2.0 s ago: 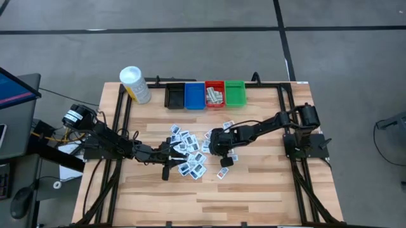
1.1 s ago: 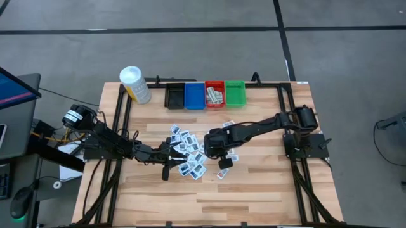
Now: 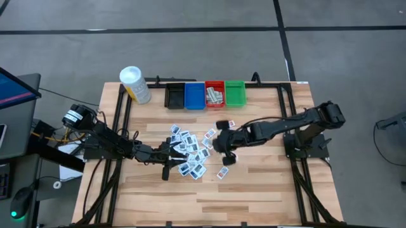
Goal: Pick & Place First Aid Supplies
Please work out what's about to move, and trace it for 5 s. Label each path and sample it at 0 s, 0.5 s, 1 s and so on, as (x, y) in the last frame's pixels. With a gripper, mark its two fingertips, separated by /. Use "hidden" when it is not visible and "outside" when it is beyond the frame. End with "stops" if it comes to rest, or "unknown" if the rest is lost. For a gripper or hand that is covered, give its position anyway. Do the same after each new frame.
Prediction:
wrapped adhesive bandage: (209, 140) (209, 110) (209, 99) (209, 95) stops
robot's left gripper: (187, 158)/(187, 161) (187, 158)/(187, 161) (187, 158)/(187, 161) (187, 158)/(187, 162) (187, 158)/(187, 162) (187, 158)/(187, 162) (187, 157)/(187, 161) (187, 154)/(187, 158) (190, 140)/(190, 144) (189, 131)/(189, 134) (189, 131)/(190, 134)
robot's right gripper: (213, 144)/(213, 144) (212, 112)/(212, 112) (210, 91)/(210, 91) (214, 93)/(214, 92) (211, 99)/(212, 95) (215, 104)/(217, 100) (232, 129)/(233, 124) (234, 128)/(235, 123) (229, 124)/(230, 119) (228, 125)/(229, 120) (229, 127)/(230, 123)

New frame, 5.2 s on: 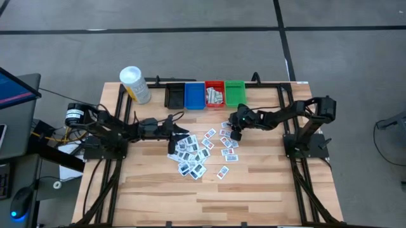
white and red wipe packet: (226, 124) (226, 124) (226, 125) (227, 129) (228, 130) (225, 130) (225, 129) (224, 128) (222, 129) (218, 130) (211, 130)
robot's left gripper: (189, 132)/(190, 135) (189, 133)/(190, 136) (189, 133)/(190, 136) (189, 133)/(190, 136) (189, 133)/(190, 136) (189, 133)/(190, 136) (189, 133)/(190, 136) (189, 133)/(190, 136) (189, 133)/(190, 136) (191, 129)/(191, 133) (195, 124)/(195, 131)
robot's right gripper: (229, 127)/(230, 123) (229, 126)/(230, 124) (228, 124)/(229, 124) (227, 122)/(227, 122) (227, 126)/(227, 124) (225, 131)/(225, 126) (226, 129)/(226, 127) (226, 128)/(226, 128) (224, 129)/(224, 129) (216, 131)/(216, 131) (209, 131)/(209, 131)

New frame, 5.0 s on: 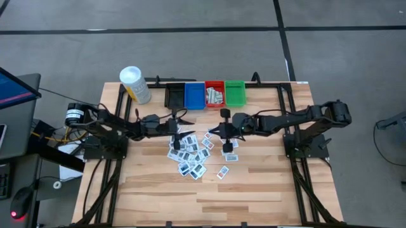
white and red wipe packet: (211, 130) (204, 128) (202, 126) (201, 126) (201, 126) (201, 126) (201, 126) (200, 125) (182, 106) (174, 100) (175, 101)
robot's left gripper: (195, 124)/(195, 131) (195, 120)/(195, 128) (199, 117)/(200, 125) (201, 118)/(201, 126) (209, 125)/(208, 133) (210, 126)/(210, 131) (210, 126)/(210, 129) (210, 127)/(210, 127) (186, 101)/(186, 101) (178, 95)/(178, 96) (179, 94)/(180, 95)
robot's right gripper: (209, 131)/(209, 131) (204, 129)/(204, 129) (201, 127)/(201, 127) (201, 127)/(201, 127) (201, 126)/(201, 126) (201, 127)/(201, 127) (201, 127)/(201, 127) (201, 123)/(201, 121) (204, 122)/(205, 115) (207, 122)/(207, 117) (210, 124)/(210, 119)

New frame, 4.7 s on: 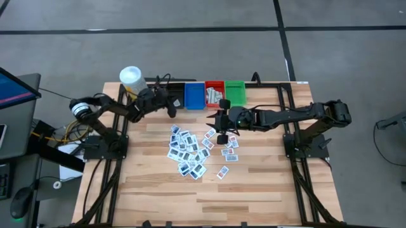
robot's left gripper: (179, 96)/(180, 96) (181, 96)/(181, 96) (190, 111)/(191, 112) (193, 119)/(194, 119) (195, 123)/(195, 124) stops
robot's right gripper: (207, 122)/(207, 117) (216, 128)/(216, 122) (224, 133)/(224, 128) (224, 130)/(225, 125) (222, 132)/(223, 128) (223, 132)/(223, 130) (223, 131)/(223, 130) (223, 133)/(223, 129) (223, 133)/(224, 129) (223, 129)/(223, 129) (220, 126)/(220, 126)

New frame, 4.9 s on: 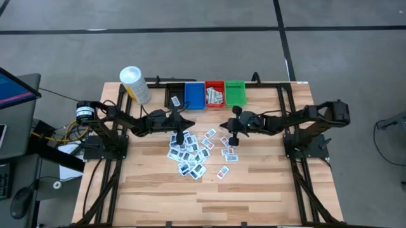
white and red wipe packet: (222, 125) (217, 125) (213, 125) (210, 124) (210, 124) (210, 124) (209, 124) (205, 116) (194, 104) (183, 102) (172, 101)
robot's left gripper: (195, 123)/(195, 124) (196, 122)/(196, 123) (200, 120)/(200, 126) (205, 121)/(205, 128) (213, 124)/(213, 131) (213, 127)/(213, 129) (213, 128)/(213, 128) (209, 117)/(209, 117) (195, 100)/(195, 100) (174, 93)/(174, 93) (174, 92)/(176, 93)
robot's right gripper: (220, 125)/(220, 125) (216, 126)/(216, 126) (212, 124)/(212, 124) (210, 124)/(210, 124) (210, 125)/(210, 125) (210, 125)/(210, 125) (210, 125)/(210, 124) (211, 127)/(211, 121) (213, 132)/(213, 126) (213, 129)/(213, 124) (215, 127)/(216, 122)

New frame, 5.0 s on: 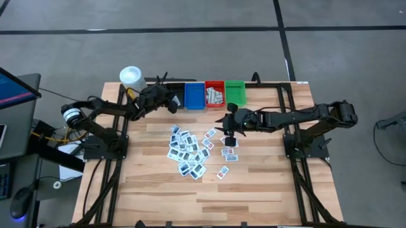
white and red wipe packet: (233, 142) hidden hidden hidden (233, 142) (233, 142) (233, 142) (232, 142) (232, 141) (228, 136) (221, 136)
robot's left gripper: (174, 92)/(176, 93) (178, 96)/(180, 98) (188, 111)/(189, 114) (190, 116)/(192, 119) (190, 116)/(192, 119) (190, 115)/(192, 118) (191, 115)/(192, 118) (191, 115)/(192, 118) (191, 115)/(192, 118) (192, 116)/(193, 119) (196, 120)/(196, 123)
robot's right gripper: (215, 127)/(216, 122) (223, 127)/(224, 122) (229, 133)/(229, 129) (232, 143)/(232, 139) (233, 148)/(233, 144) (235, 147)/(234, 142) (234, 149)/(234, 144) (233, 149)/(233, 145) (233, 147)/(233, 147) (229, 142)/(229, 142) (220, 140)/(220, 140)

